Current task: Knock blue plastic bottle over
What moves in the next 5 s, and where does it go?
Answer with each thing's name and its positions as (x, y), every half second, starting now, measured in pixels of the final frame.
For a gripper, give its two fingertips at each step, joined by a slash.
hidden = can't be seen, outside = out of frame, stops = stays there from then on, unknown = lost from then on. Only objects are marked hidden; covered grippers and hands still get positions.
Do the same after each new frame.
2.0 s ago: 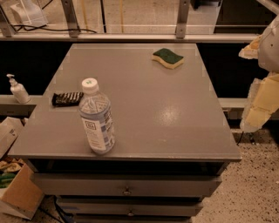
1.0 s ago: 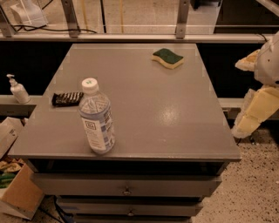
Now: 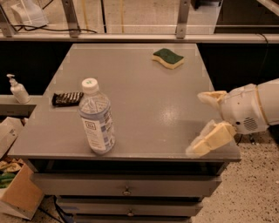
clear plastic water bottle: (97, 118) (97, 118) (97, 118) (97, 118) (97, 118) (97, 118) (97, 118) (97, 116) (99, 110) (110, 101) (123, 91)
robot gripper: (199, 96)/(190, 154) (176, 95)/(164, 154) (161, 92)/(147, 154) (146, 87)/(129, 153) (128, 79)/(102, 147) (111, 76)/(78, 144) (98, 81)/(61, 147) (102, 92)/(74, 145) (103, 106)/(91, 132) (113, 101)/(102, 123) (126, 92)/(116, 114)

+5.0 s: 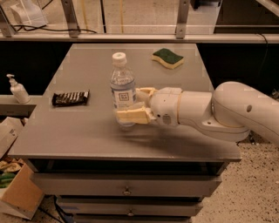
clear plastic water bottle: (123, 91) (135, 87) (146, 78) (155, 69) (157, 63) (156, 66) (152, 74) (150, 83) (153, 90) (155, 94) (156, 96)
robot gripper: (126, 92)/(116, 114) (139, 87)/(129, 107) (150, 78)/(141, 99) (158, 69)/(150, 91) (161, 64)/(155, 87) (160, 66)/(157, 89) (157, 70)/(156, 93) (157, 76)/(158, 100) (161, 81)/(163, 106) (163, 84)/(165, 109) (164, 86)/(166, 110)

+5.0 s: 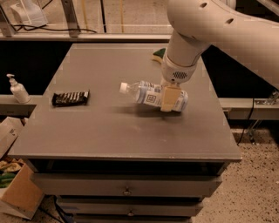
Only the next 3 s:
robot gripper: (164, 86)/(166, 110) (164, 86)/(165, 110) (163, 82)/(164, 106) (166, 74)/(167, 111) (168, 67)/(170, 117) (182, 69)/(175, 118) (202, 69)/(185, 117)

